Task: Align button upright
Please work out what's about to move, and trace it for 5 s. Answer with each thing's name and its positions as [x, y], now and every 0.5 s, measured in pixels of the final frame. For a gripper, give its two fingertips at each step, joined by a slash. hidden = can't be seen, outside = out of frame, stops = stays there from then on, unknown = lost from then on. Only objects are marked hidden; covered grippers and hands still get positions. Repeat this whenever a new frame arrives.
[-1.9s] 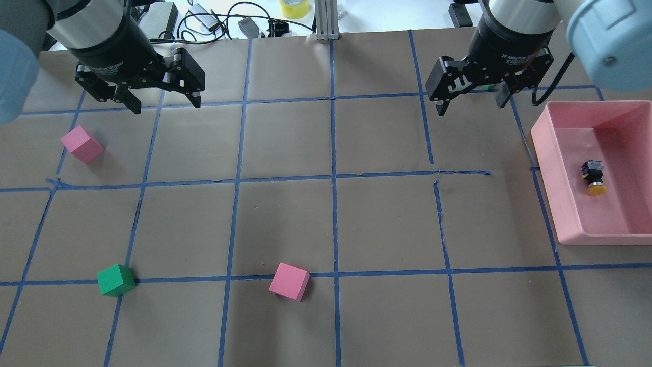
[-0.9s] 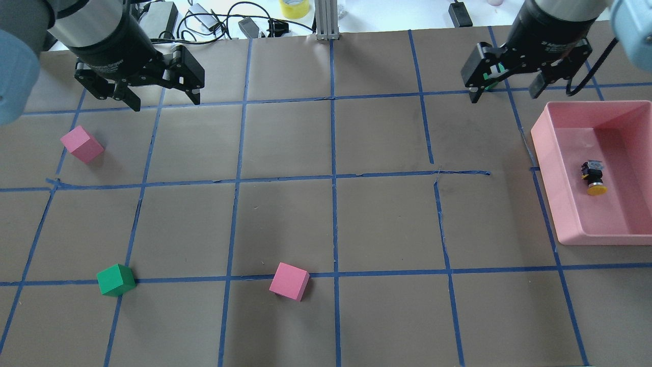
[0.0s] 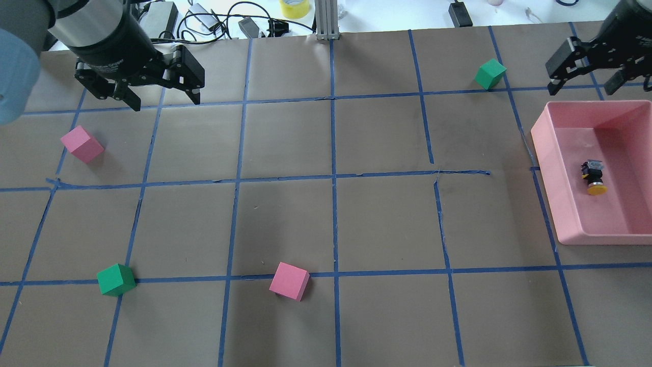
robot's right gripper: [585, 107]/[632, 107] [591, 137]/[634, 138] [589, 148]/[630, 150] [589, 154]/[629, 156] [588, 158]/[627, 159] [585, 161]/[623, 163] [581, 166]/[619, 167] [577, 171]/[615, 172] [576, 173]/[613, 174] [577, 170]/[614, 170] [576, 167]/[614, 168]

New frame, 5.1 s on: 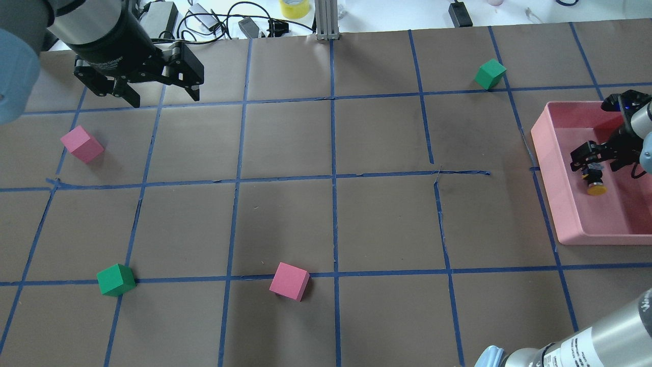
black push button with yellow cap: [594, 177] [594, 177] [594, 176] [607, 158] [608, 127] [533, 108] [439, 117] [367, 142] [325, 159] [323, 167] [324, 172]
robot's right gripper: [576, 167]/[613, 168] [577, 169]/[612, 170] [585, 171]/[602, 171] [600, 157]/[617, 156] [606, 119]/[624, 117] [510, 98]/[529, 95] [390, 117]/[407, 117] [338, 138]/[354, 139] [318, 153]/[333, 153] [318, 160]/[334, 160] [320, 166]/[335, 166]

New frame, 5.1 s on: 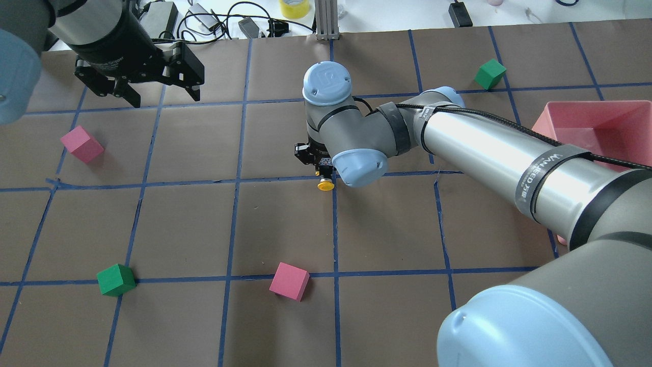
robot's left gripper: [142, 103]/[196, 97] [142, 104]/[196, 97] [143, 106]/[197, 100] [143, 107]/[197, 100] [151, 113]/[205, 103] [189, 118]/[239, 106] [227, 138]/[275, 128] [257, 168]/[301, 157] [283, 187]/[323, 175] [294, 192]/[331, 181] [296, 199]/[332, 189]
robot's right gripper: [321, 168]/[336, 168] [318, 177]/[333, 177] [317, 177]/[337, 176] [330, 151]/[368, 147] [404, 117]/[453, 112] [433, 105]/[490, 100] stops

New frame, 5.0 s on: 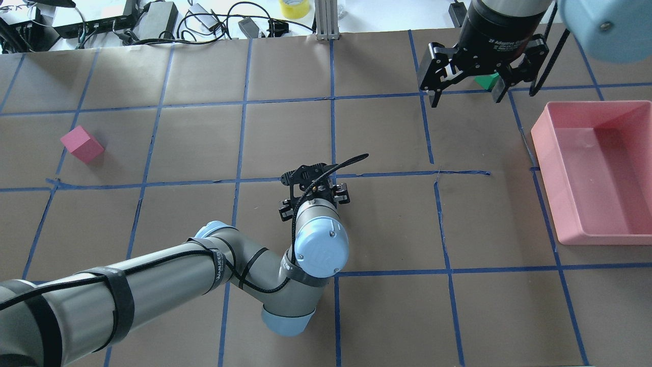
black push button with yellow cap: hidden [322, 185] [322, 185] [322, 185] [322, 185] hidden hidden hidden [309, 171] [328, 174] [333, 172]
robot's left gripper: [296, 199]/[332, 189] [303, 195]/[338, 187] [304, 195]/[339, 190] [305, 196]/[336, 191] [308, 195]/[334, 191] [313, 192]/[329, 189] [311, 180]/[327, 176] [302, 185]/[316, 179] [298, 178]/[313, 169] [323, 184]/[334, 170] [335, 182]/[341, 167]

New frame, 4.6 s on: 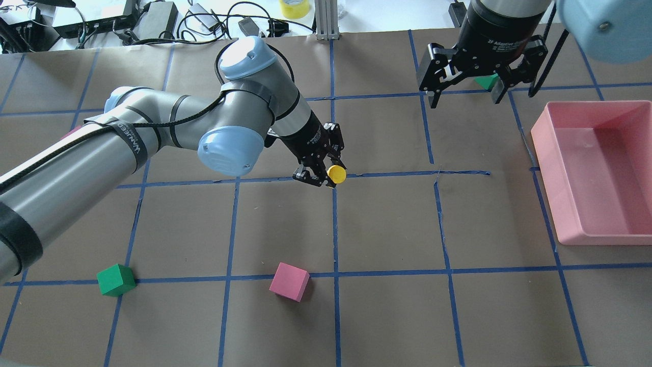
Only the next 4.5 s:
robot's left gripper: [331, 185]/[340, 170] [334, 180]/[339, 165] [336, 174]/[341, 159] [337, 176]/[342, 161] [336, 177]/[340, 163] [326, 180]/[334, 152] [313, 152]/[323, 117] [287, 132]/[305, 92] [211, 120]/[250, 84] [138, 95]/[193, 85]
robot's right gripper: [435, 103]/[493, 100] [435, 104]/[493, 100] [436, 104]/[493, 101] [436, 104]/[493, 101] [435, 105]/[492, 102] [434, 105]/[492, 102] [433, 106]/[490, 102] [423, 97]/[479, 97] [422, 92]/[479, 95] [407, 90]/[463, 98]

